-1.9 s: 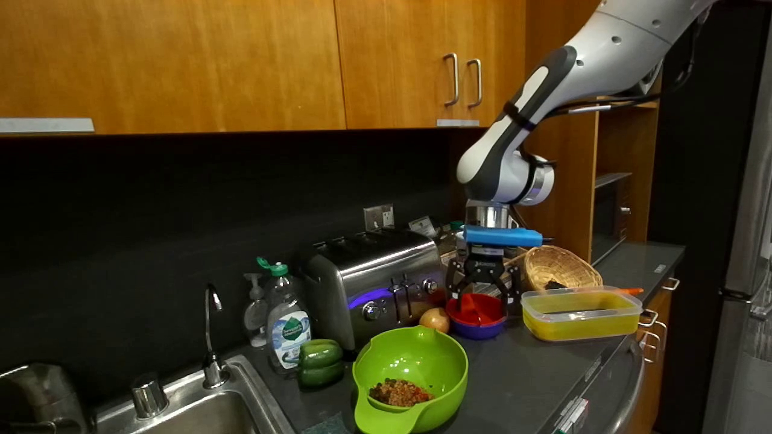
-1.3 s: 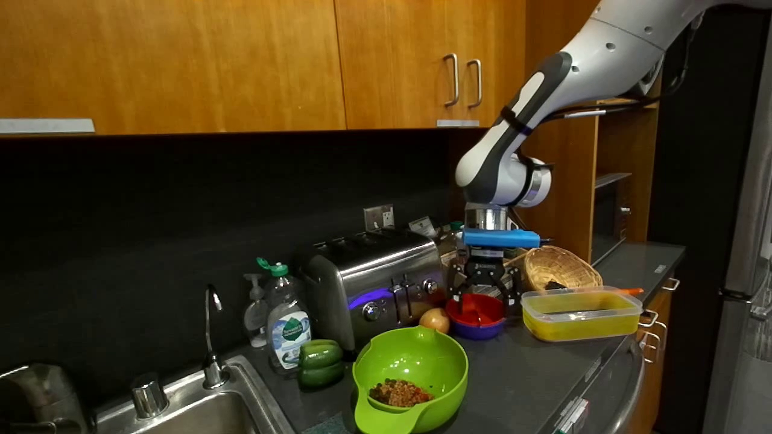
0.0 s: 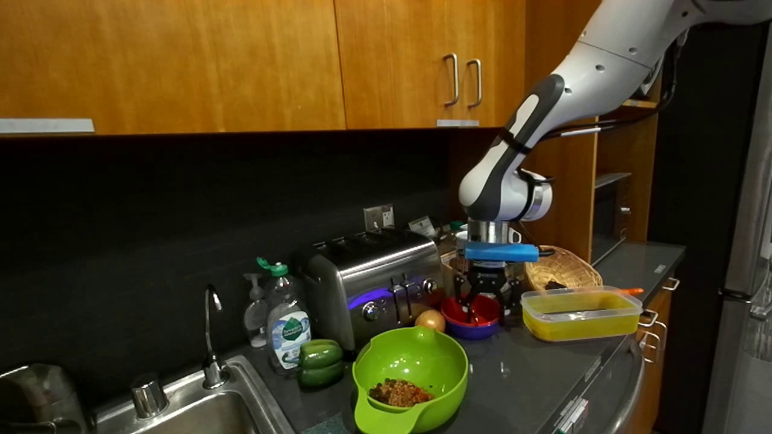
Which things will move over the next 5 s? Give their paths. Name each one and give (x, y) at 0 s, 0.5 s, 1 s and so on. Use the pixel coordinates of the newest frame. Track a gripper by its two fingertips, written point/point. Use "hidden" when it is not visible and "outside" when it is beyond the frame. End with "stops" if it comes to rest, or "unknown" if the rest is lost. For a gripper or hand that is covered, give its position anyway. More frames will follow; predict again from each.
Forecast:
red measuring cup with metal handle: (470, 315) (463, 317) (461, 313) (462, 309) (467, 320) (476, 343) stops
red and blue bowl: (472, 318) (458, 317) (451, 323) (454, 335) (460, 338) stops
yellow onion: (429, 324) (417, 330) (409, 334) (405, 336) hidden hidden hidden hidden hidden hidden hidden
gripper: (500, 325)/(470, 323) (488, 329)/(480, 328) (482, 326)/(475, 325) (486, 322)/(479, 322) (491, 321)/(484, 321) (494, 322)/(486, 322) (498, 323)/(486, 322) (519, 335)/(483, 330) (537, 346)/(492, 340) (558, 355)/(519, 359) (553, 340)/(519, 349)

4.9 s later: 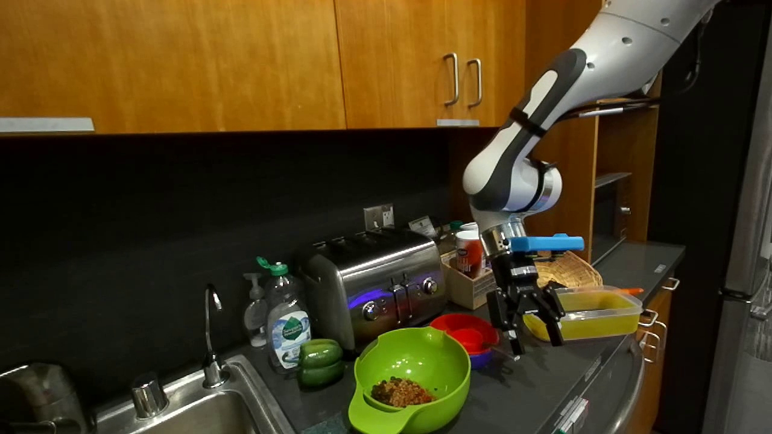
red measuring cup with metal handle: (476, 344) (476, 344) (476, 344) (476, 344) (476, 344) (476, 344) (476, 343) (474, 341) (476, 335) (477, 325) (476, 322)
gripper: (558, 347)/(523, 355) (529, 327)/(501, 334) (516, 333)/(494, 338) (513, 344)/(493, 349) (513, 353)/(494, 357) (511, 362)/(500, 364) (509, 361)/(500, 363) (503, 352)/(497, 353) (505, 347)/(500, 348) stops

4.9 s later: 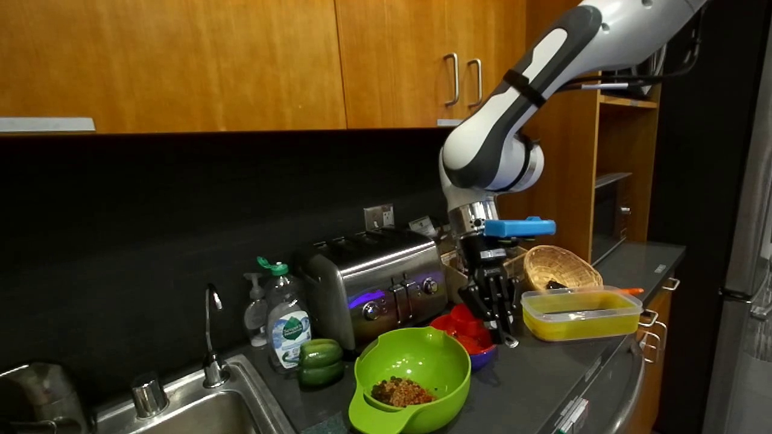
red measuring cup with metal handle: (475, 323) (476, 320) (477, 316) (468, 311) (451, 306) (441, 308) (440, 320) (438, 328) (436, 328) (433, 328) (423, 329)
gripper: (507, 341)/(500, 343) (511, 345)/(504, 348) (516, 339)/(511, 343) (505, 328)/(499, 333) (483, 320)/(478, 326) (476, 328)/(471, 334) (478, 333)/(473, 337) (475, 329)/(470, 331) (481, 322)/(477, 322) (473, 321)/(469, 320) (459, 324)/(453, 324)

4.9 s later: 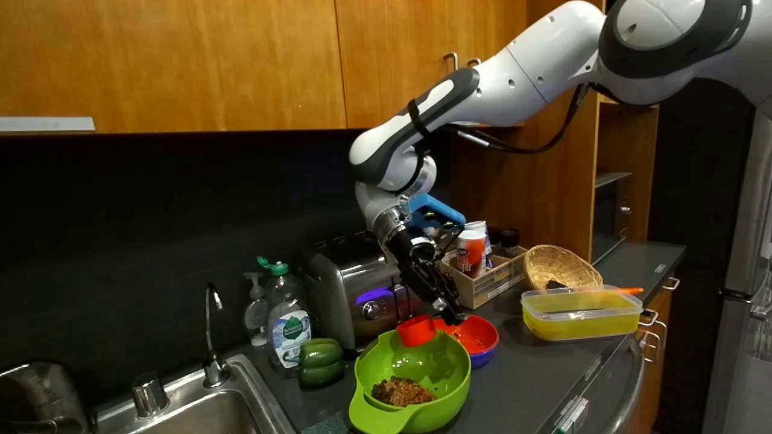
red measuring cup with metal handle: (425, 328) (413, 340) (409, 372) (386, 395) (385, 403) (395, 401) (406, 398) (418, 394) (417, 400) stops
green mixing bowl with food: (411, 381) (411, 381) (411, 381) (406, 381) (407, 382) (412, 384) (417, 385) (422, 387) (419, 392) stops
gripper: (461, 323)/(455, 323) (452, 333)/(444, 330) (449, 372)/(442, 371) (415, 424)/(405, 425) outside outside outside outside outside (446, 433)/outside (444, 418)/(433, 421)

